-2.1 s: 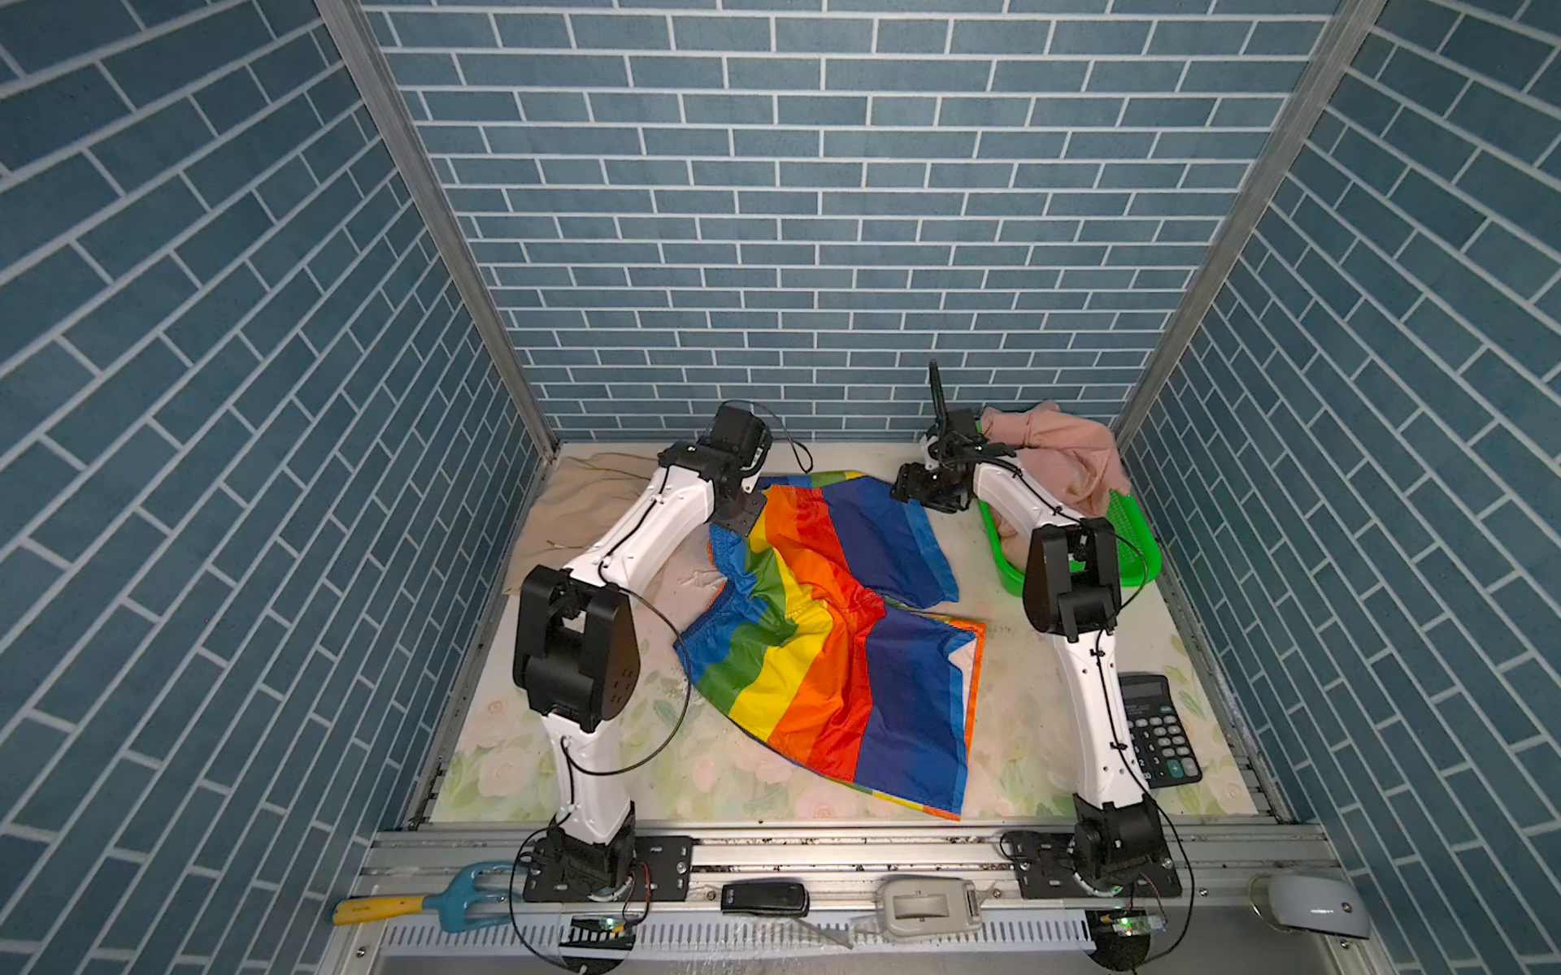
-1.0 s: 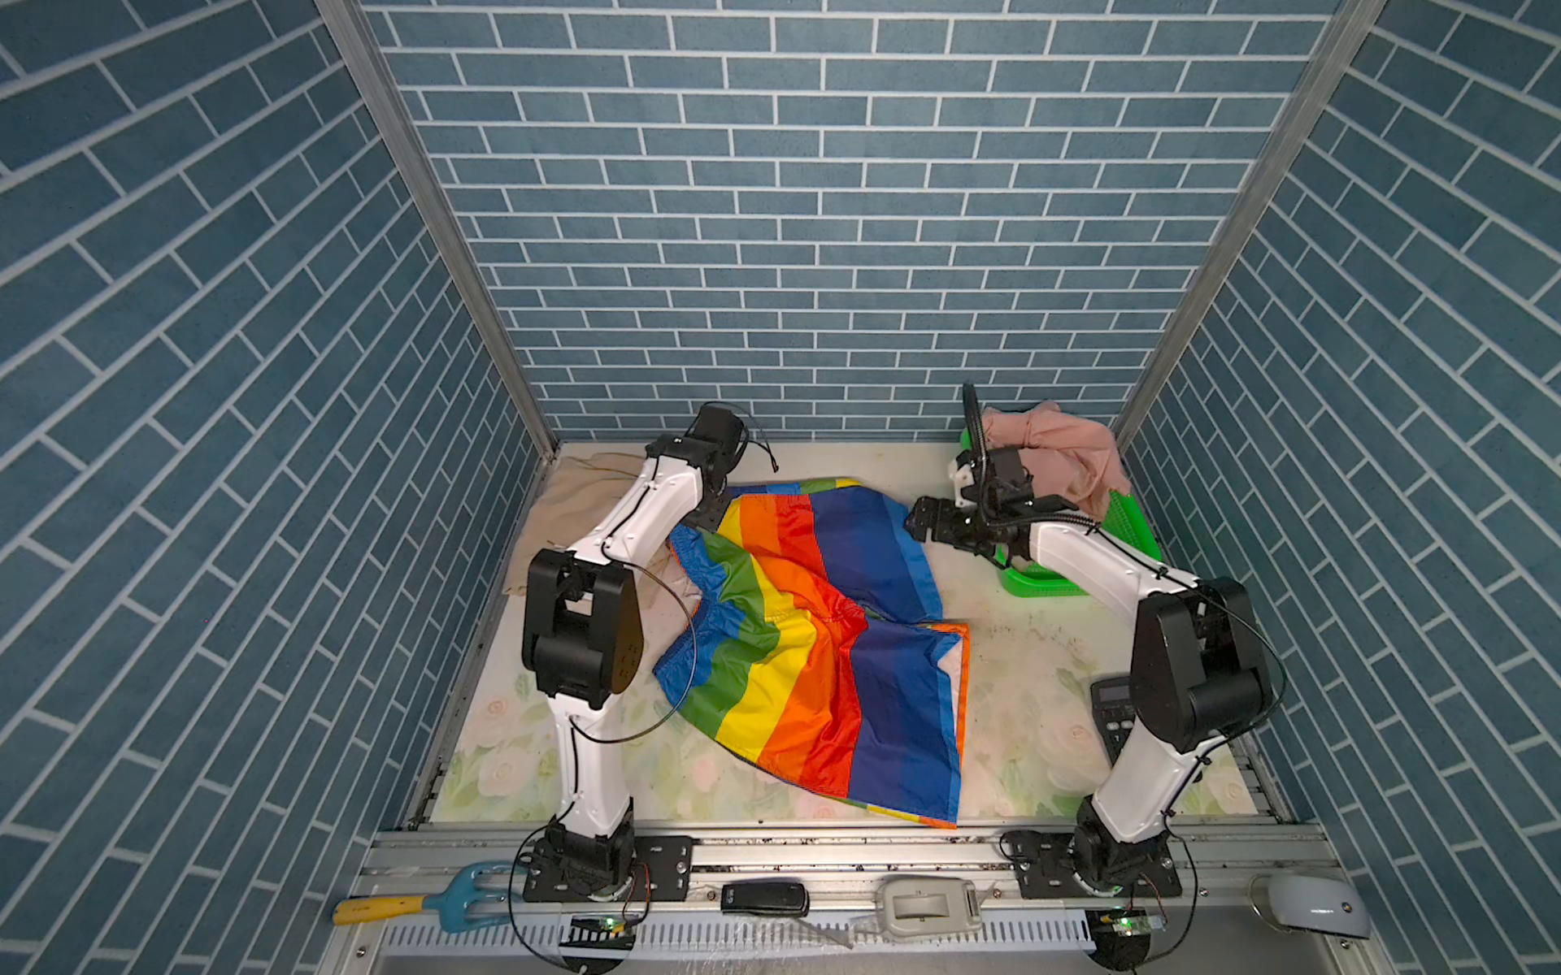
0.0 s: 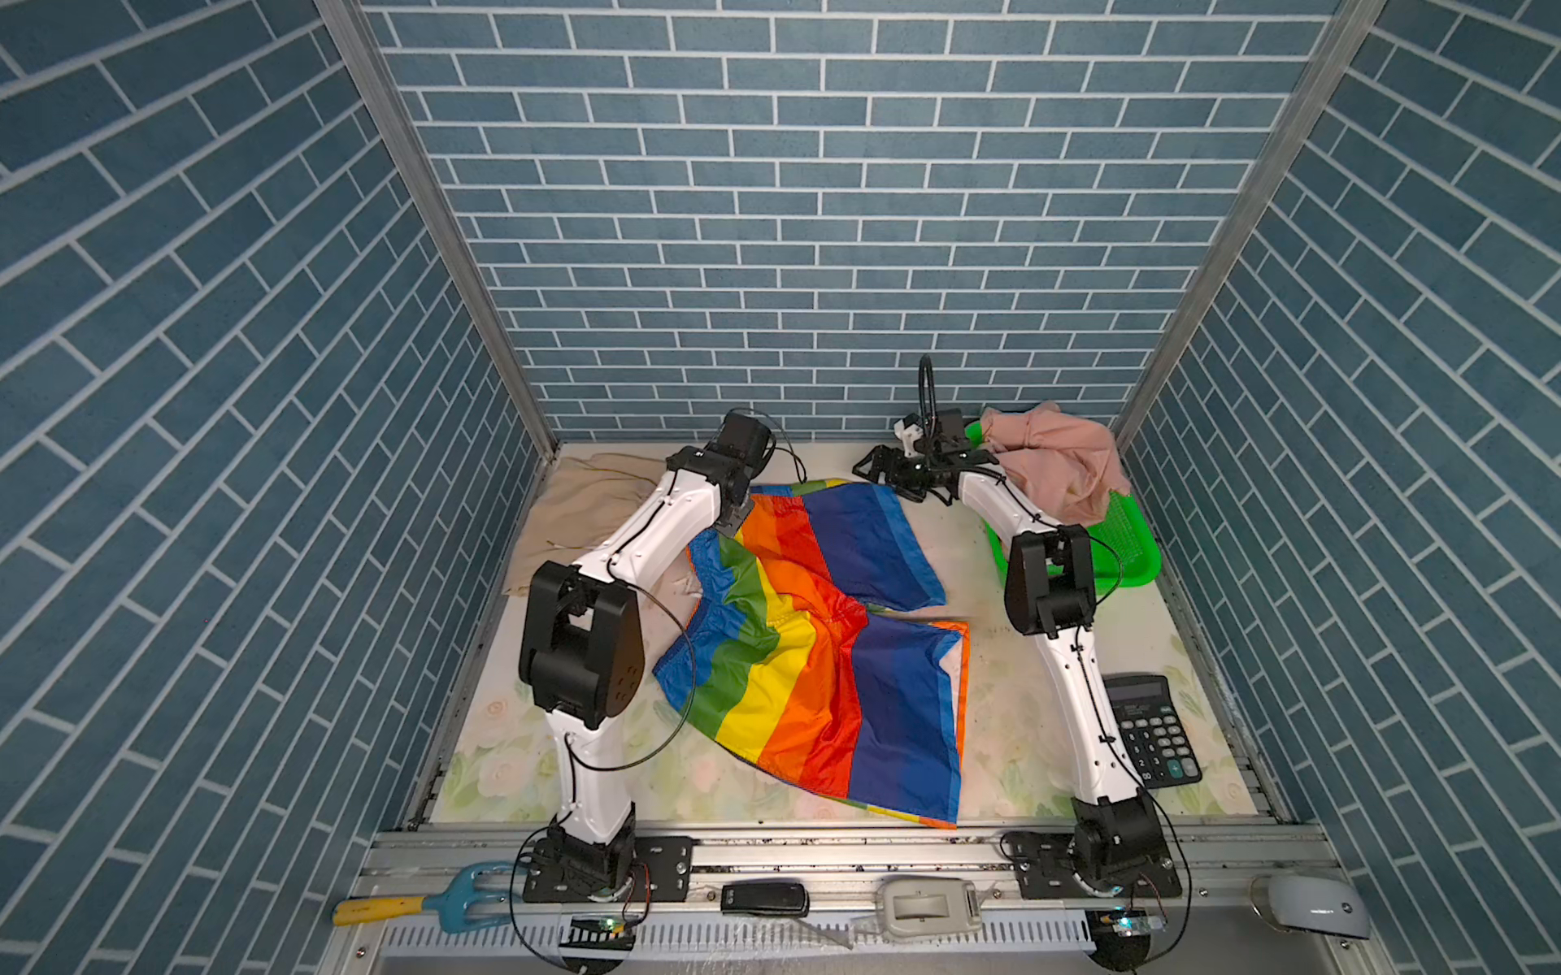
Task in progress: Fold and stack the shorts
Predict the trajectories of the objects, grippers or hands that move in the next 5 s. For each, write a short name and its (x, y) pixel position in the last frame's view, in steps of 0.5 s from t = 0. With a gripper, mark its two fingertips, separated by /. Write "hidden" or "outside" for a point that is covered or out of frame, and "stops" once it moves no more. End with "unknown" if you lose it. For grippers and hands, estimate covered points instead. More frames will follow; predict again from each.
robot's left gripper: (705, 507)/(706, 508) (708, 504)/(709, 504) (686, 486)/(687, 487) (684, 518)/(685, 519) (688, 515)/(689, 516) (689, 516)/(690, 516) (693, 516)/(694, 516) (666, 512)/(668, 512) (675, 513)/(677, 513) stops
robot's right gripper: (850, 470)/(880, 485) (859, 459)/(860, 460) (848, 571)/(853, 571) (861, 561)/(899, 562) (854, 601)/(883, 611) (858, 617)/(882, 626) (867, 608)/(873, 611) (925, 559)/(926, 560) (904, 603)/(935, 610) (883, 626)/(926, 604) (883, 641)/(913, 620)

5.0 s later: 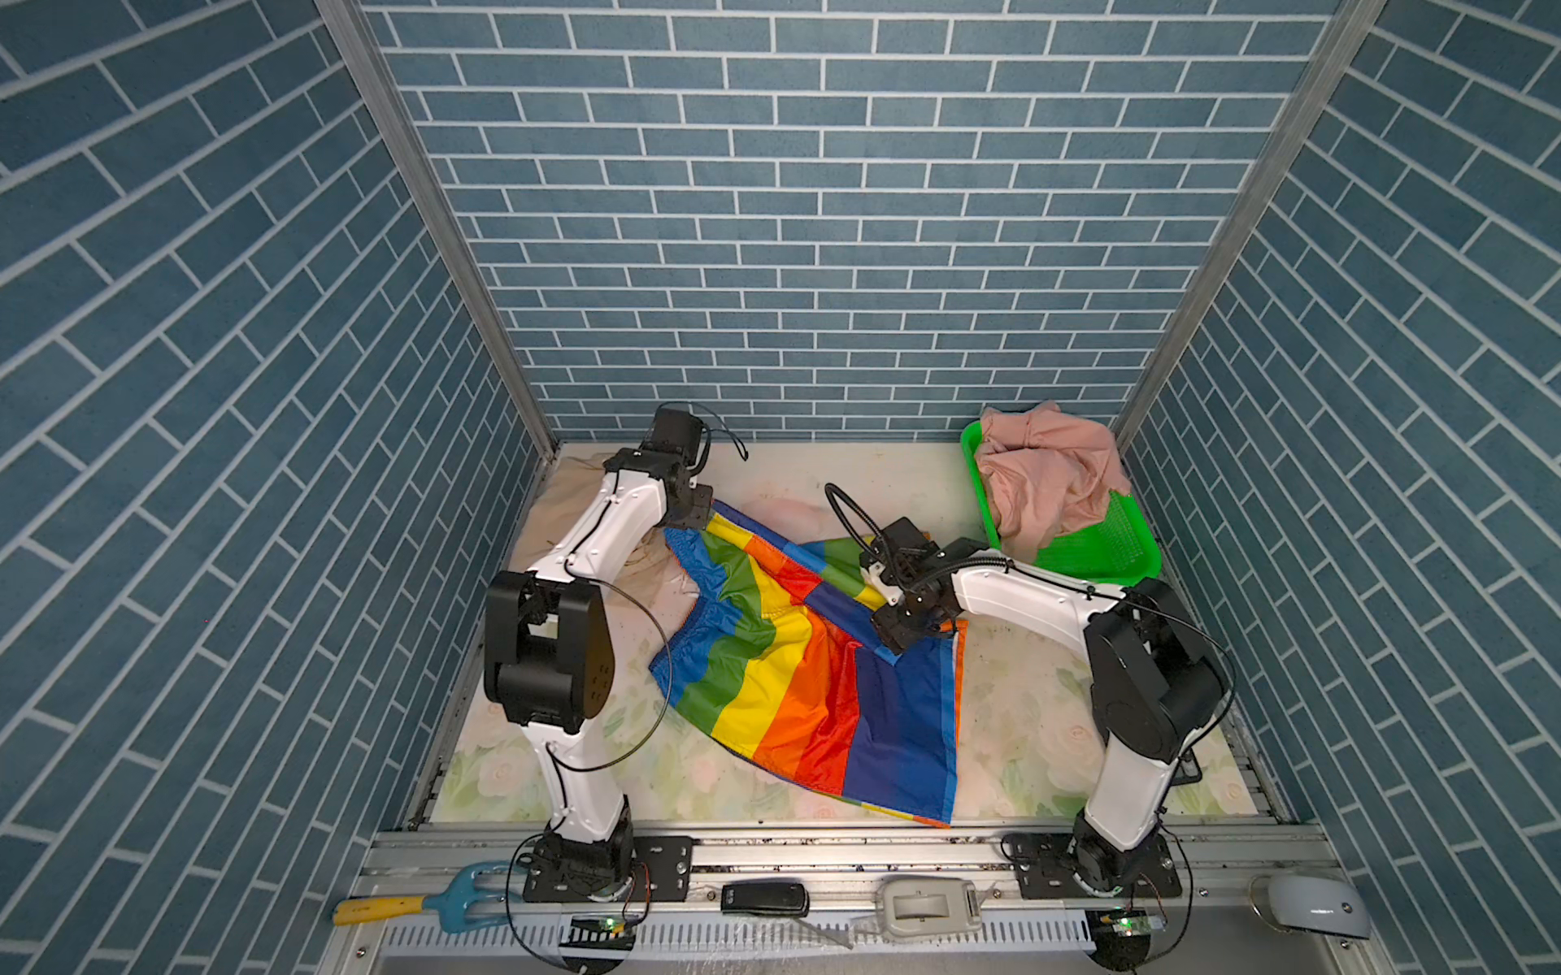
rainbow striped shorts: (815, 658) (815, 658) (814, 657) (812, 656) (812, 658) (812, 658) (812, 656) (812, 655) (813, 649) (819, 604) (833, 480)
robot's left gripper: (681, 514)/(682, 514) (682, 514)/(683, 514) (682, 514)/(683, 514) (682, 512)/(683, 513) (684, 512)/(686, 513) (687, 513)/(688, 513) (689, 513)/(690, 513) (690, 513)/(692, 513) (691, 513)/(692, 513) (687, 453)/(688, 453) (682, 363)/(684, 363)
robot's right gripper: (883, 641)/(913, 620) (893, 650)/(905, 640) (901, 634)/(902, 633) (897, 604)/(903, 600) (886, 621)/(897, 614) (889, 616)/(896, 611) (886, 604)/(896, 597) (890, 591)/(898, 586) (900, 577)/(901, 577) (957, 452)/(958, 452) (1019, 368)/(1020, 368)

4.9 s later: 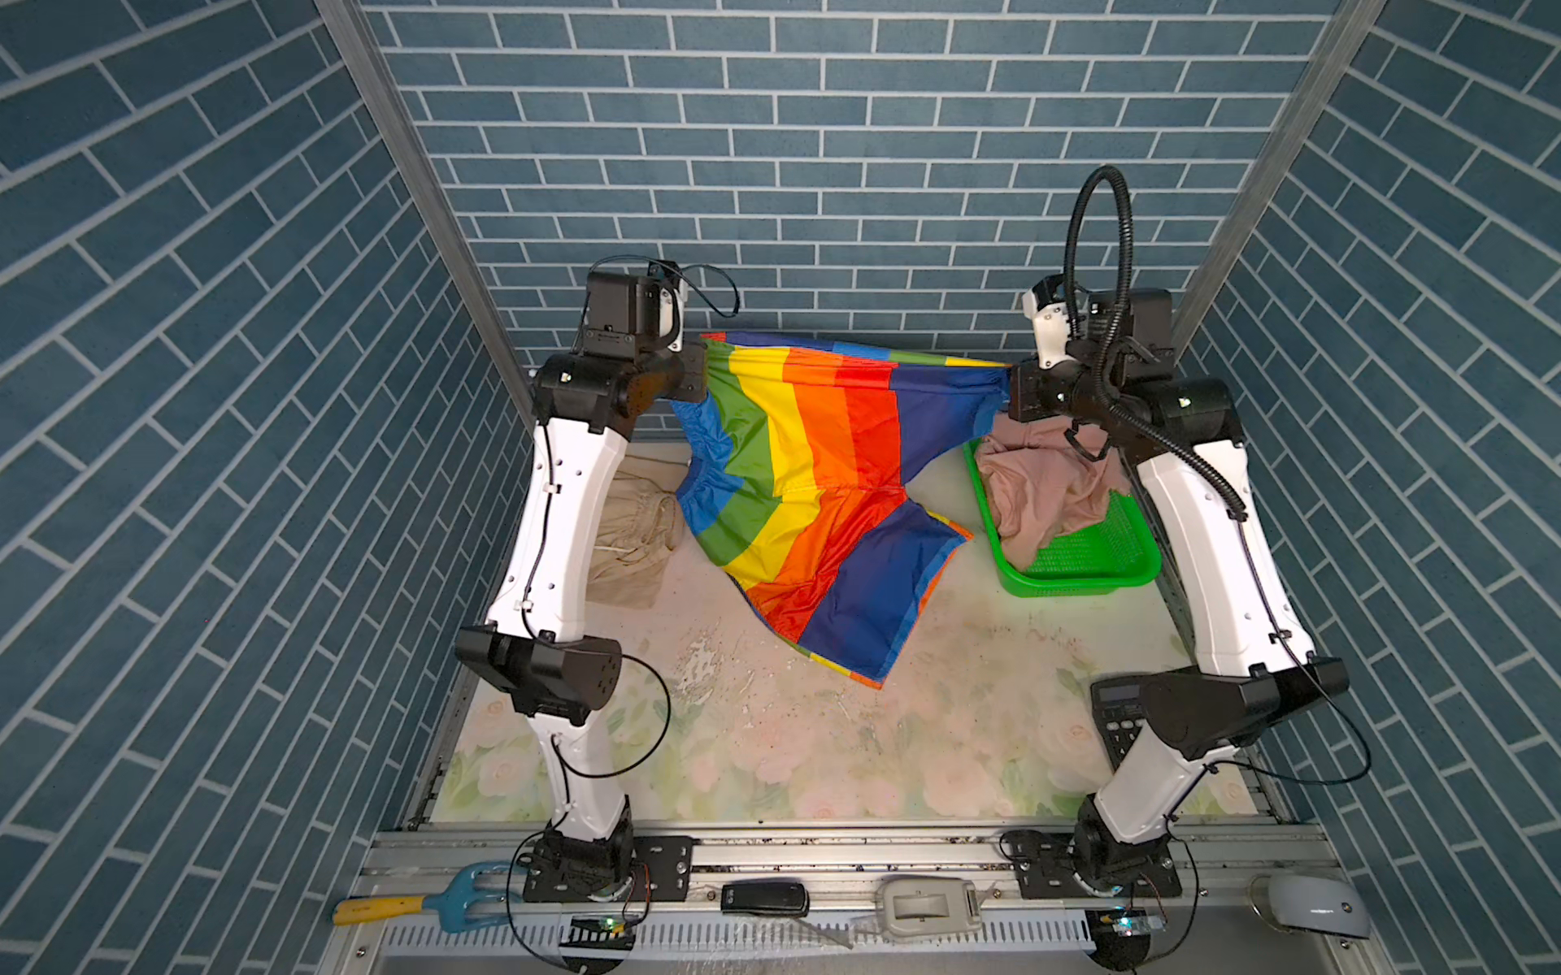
rainbow striped shorts: (829, 487) (849, 451) (829, 548) (834, 585) (834, 607) (842, 641) (841, 641) (837, 618) (832, 583) (834, 597) (834, 599)
robot's left gripper: (682, 361)/(684, 361) (644, 334)/(646, 334) (658, 359)/(659, 358) (701, 449)/(703, 449) (685, 498)/(691, 496) (633, 582)/(678, 558) (677, 594)/(710, 558) (699, 585)/(708, 572) (699, 544)/(700, 542) (698, 597)/(699, 596) (695, 590)/(696, 589)
robot's right gripper: (1013, 375)/(1014, 375) (1098, 320)/(1100, 319) (994, 331)/(995, 331) (955, 413)/(956, 413) (955, 571)/(956, 571) (947, 710)/(949, 710) (938, 727)/(940, 726) (946, 673)/(947, 673) (959, 579)/(961, 579) (963, 686)/(964, 686) (960, 654)/(963, 653)

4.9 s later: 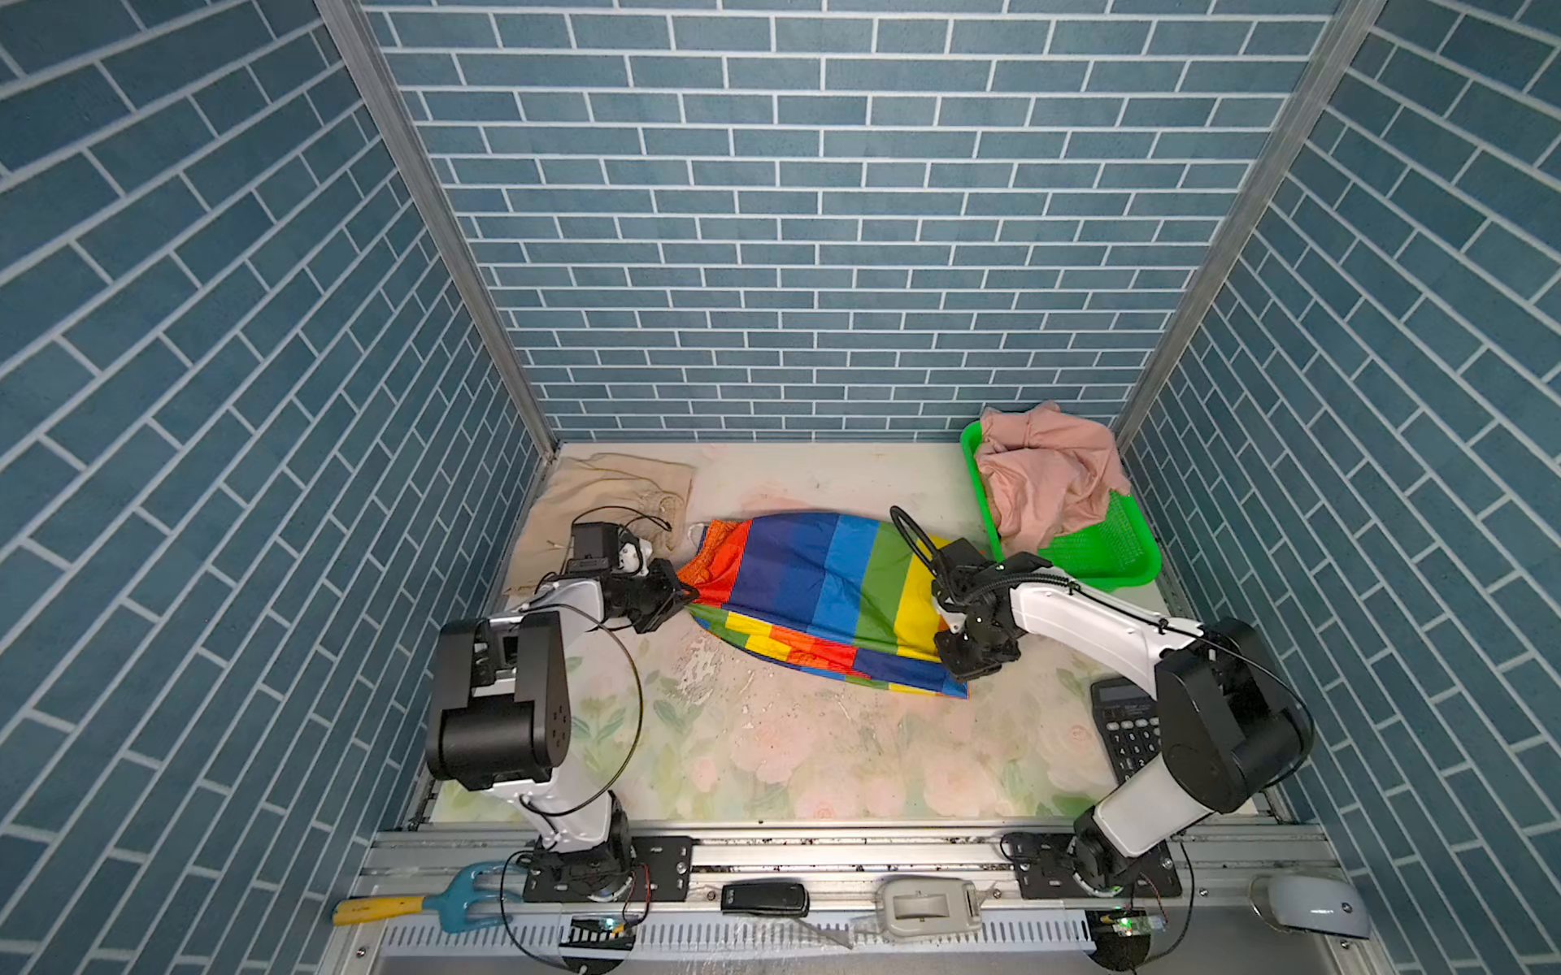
robot's left gripper: (696, 594)/(697, 593) (695, 576)/(696, 574) (682, 604)/(710, 565) (765, 560)/(799, 532) (727, 624)/(757, 589) (708, 514)/(750, 492) (734, 559)/(770, 531) (721, 544)/(756, 516) (787, 566)/(818, 537) (786, 604)/(813, 572) (778, 625)/(806, 596)
robot's right gripper: (960, 675)/(965, 674) (970, 605)/(972, 605) (957, 680)/(997, 667) (886, 641)/(938, 646) (900, 672)/(952, 682) (881, 570)/(931, 578) (838, 546)/(876, 561) (874, 542)/(914, 555) (798, 502)/(828, 521) (784, 501)/(803, 531) (808, 492)/(827, 520)

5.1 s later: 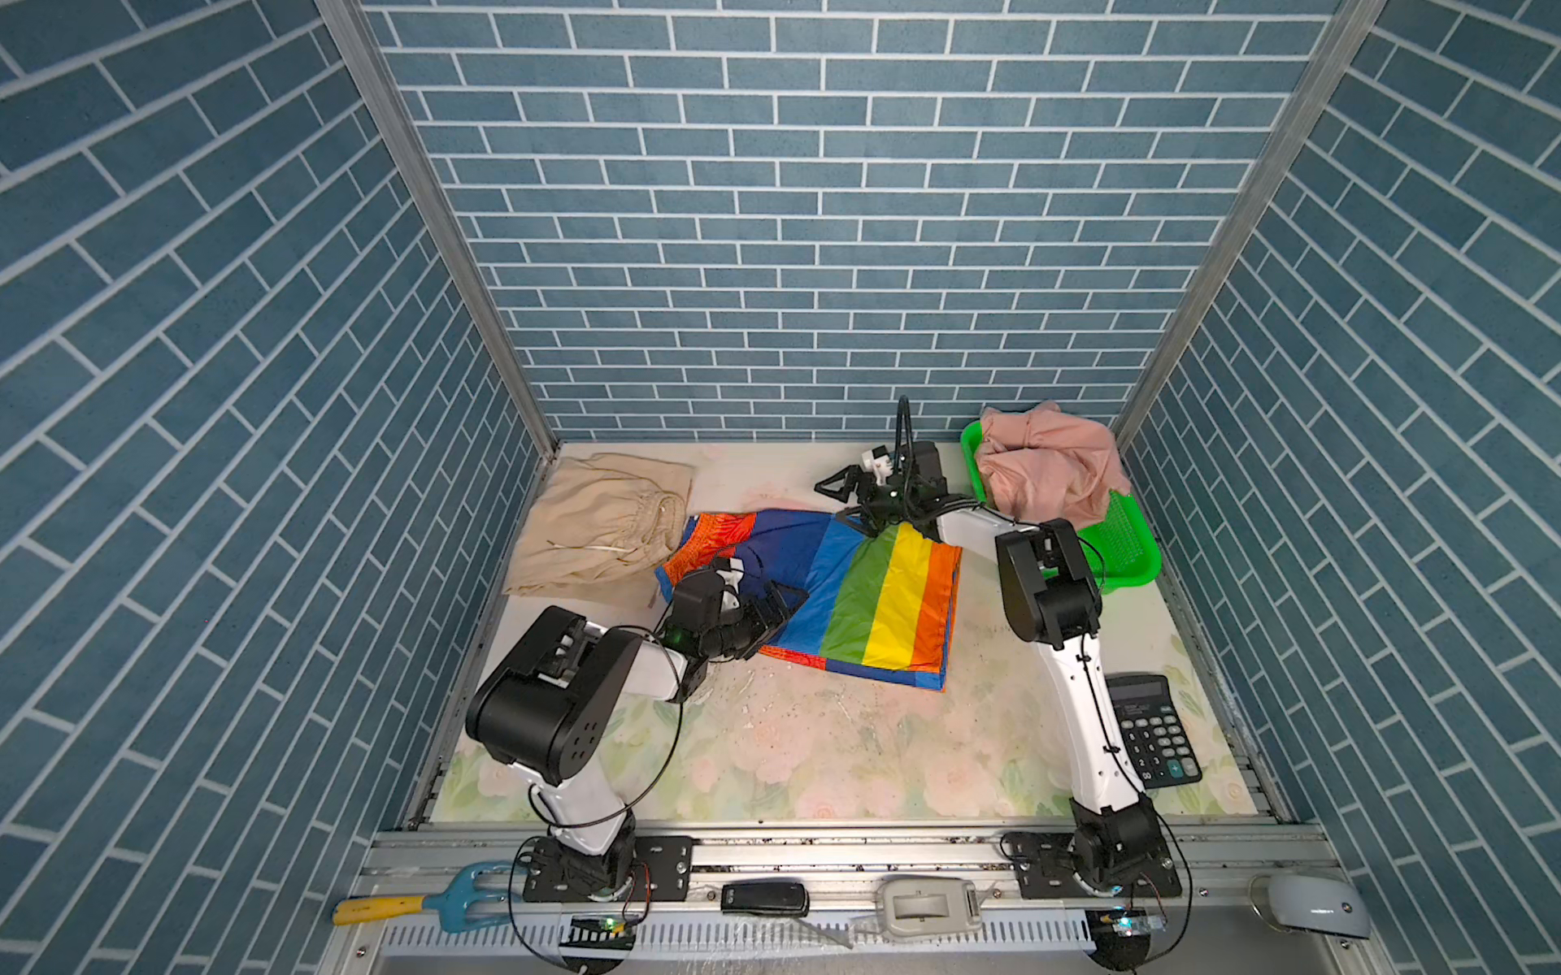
robot's left gripper: (777, 626)/(806, 598) (751, 535)/(799, 520) (731, 584)/(775, 561) (761, 623)/(803, 601) (748, 579)/(796, 561) (691, 576)/(739, 565) (667, 564)/(717, 559) (673, 578)/(718, 573) (683, 579)/(720, 575) (703, 583)/(743, 581) (722, 584)/(724, 584)
robot's right gripper: (816, 487)/(836, 514) (840, 490)/(864, 517) (813, 569)/(835, 596) (869, 568)/(894, 598) (881, 570)/(916, 590) (891, 578)/(929, 596) (893, 586)/(931, 604) stops

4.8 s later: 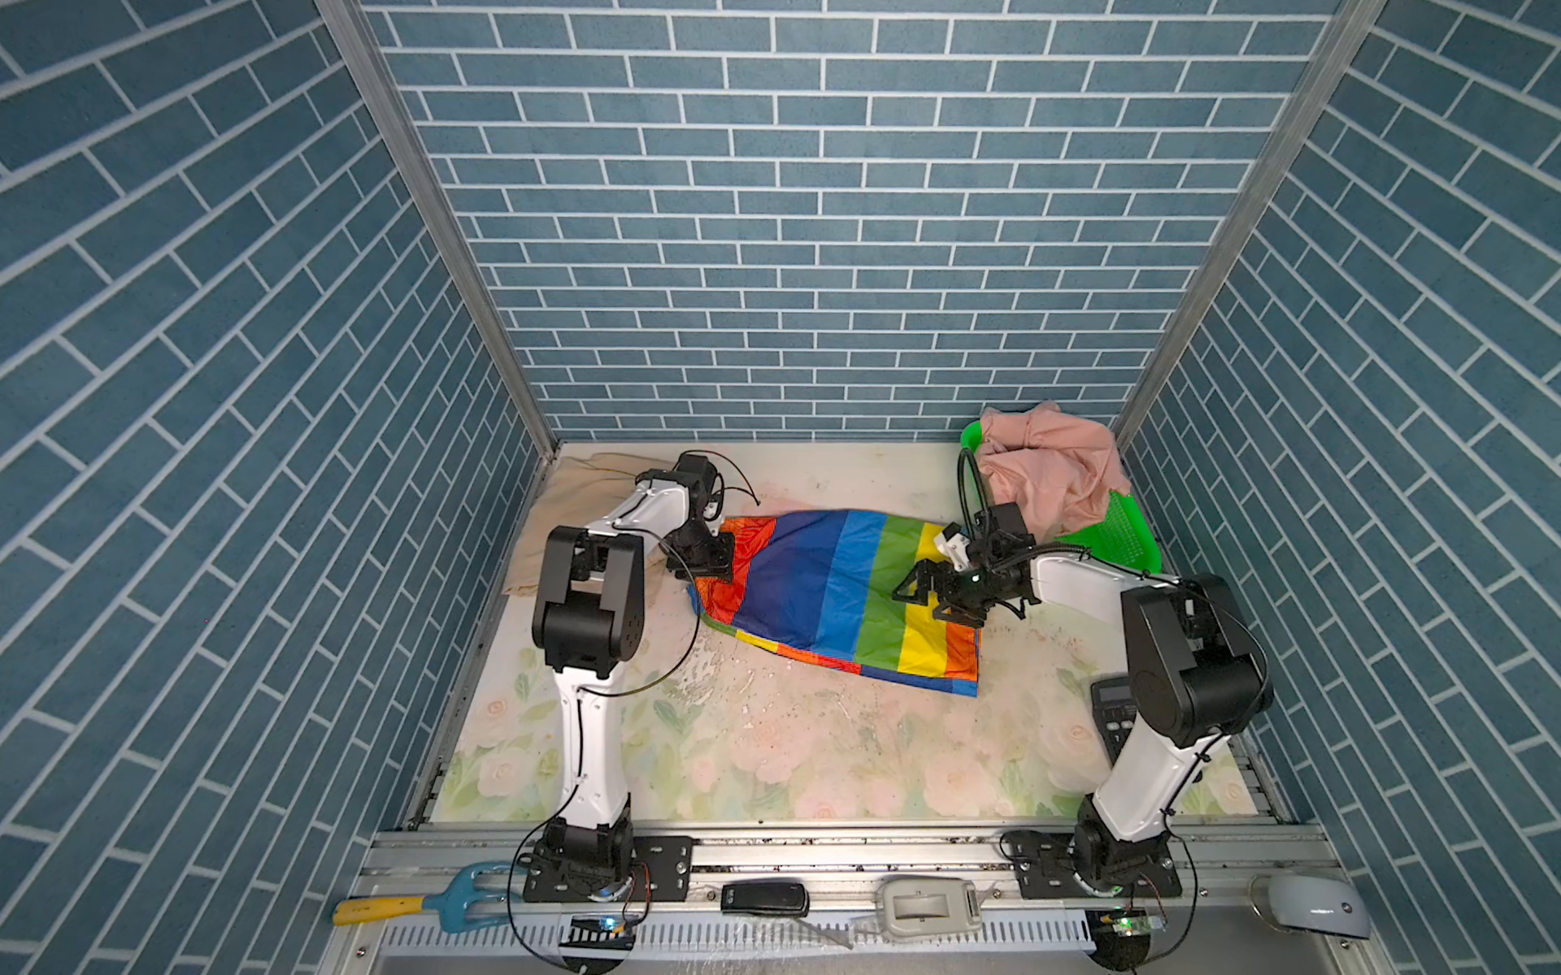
rainbow striped shorts: (839, 595) (839, 597) (798, 592) (807, 594) (816, 596) stops
robot's left gripper: (708, 583)/(733, 582) (713, 591)/(717, 591) (672, 570)/(677, 570) (700, 545)/(705, 546) (722, 547)/(727, 548) (735, 555)/(740, 556) (737, 543)/(742, 544) (737, 546)/(741, 546) (716, 543)/(720, 545) (708, 538)/(713, 540) (768, 555)/(773, 557)
robot's right gripper: (895, 596)/(933, 614) (897, 592)/(935, 609) (910, 589)/(954, 605) (851, 555)/(895, 568) (793, 519)/(820, 548) (799, 528)/(826, 558) (779, 606)/(807, 630) (796, 598)/(825, 623) (883, 576)/(930, 585) (890, 613)/(925, 618) (885, 611)/(907, 614)

